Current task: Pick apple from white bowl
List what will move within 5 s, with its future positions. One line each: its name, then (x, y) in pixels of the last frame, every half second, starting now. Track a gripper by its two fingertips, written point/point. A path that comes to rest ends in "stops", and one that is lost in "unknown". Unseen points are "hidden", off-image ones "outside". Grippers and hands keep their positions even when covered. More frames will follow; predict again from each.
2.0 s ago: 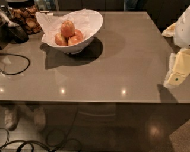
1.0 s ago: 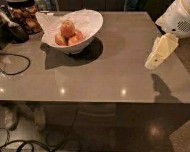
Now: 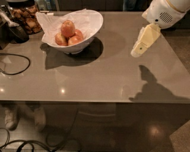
red apple: (68, 29) (68, 29) (68, 29) (68, 29) (68, 29) (66, 29) (64, 29) (62, 29) stops
white bowl with paper liner: (72, 31) (72, 31) (72, 31) (72, 31) (72, 31) (70, 31) (68, 31) (66, 31) stops
red-yellow apple: (61, 40) (61, 40) (61, 40) (61, 40) (61, 40) (60, 40) (58, 40) (56, 40) stops
red apple: (75, 42) (75, 42) (75, 42) (75, 42) (75, 42) (74, 42) (73, 42) (71, 42) stops
red apple: (76, 36) (76, 36) (76, 36) (76, 36) (76, 36) (74, 36) (72, 36) (70, 36) stops
robot gripper: (134, 55)/(134, 50) (119, 48)/(120, 43) (103, 39)/(104, 34) (102, 37)/(103, 32) (94, 34)/(96, 29) (91, 30)/(93, 26) (88, 29)/(91, 25) (83, 28)/(85, 23) (80, 25)/(83, 21) (79, 22)/(82, 18) (77, 21)/(80, 17)

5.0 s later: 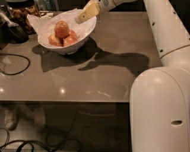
robot gripper: (77, 21)/(80, 17) (71, 24)/(74, 19) (65, 27)/(68, 22) (62, 29)/(66, 23) (61, 31)/(65, 25) (60, 34)/(63, 26) (59, 35)/(62, 27) (58, 35)/(61, 28) (58, 34)/(61, 28) (57, 34)/(60, 27) (57, 33)/(60, 26)

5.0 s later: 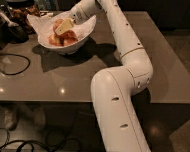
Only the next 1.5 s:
red apple: (61, 28) (60, 19) (53, 12) (49, 9)
robot gripper: (57, 33)/(60, 26) (56, 24)/(59, 18) (49, 16)/(53, 11) (44, 12)/(48, 7)

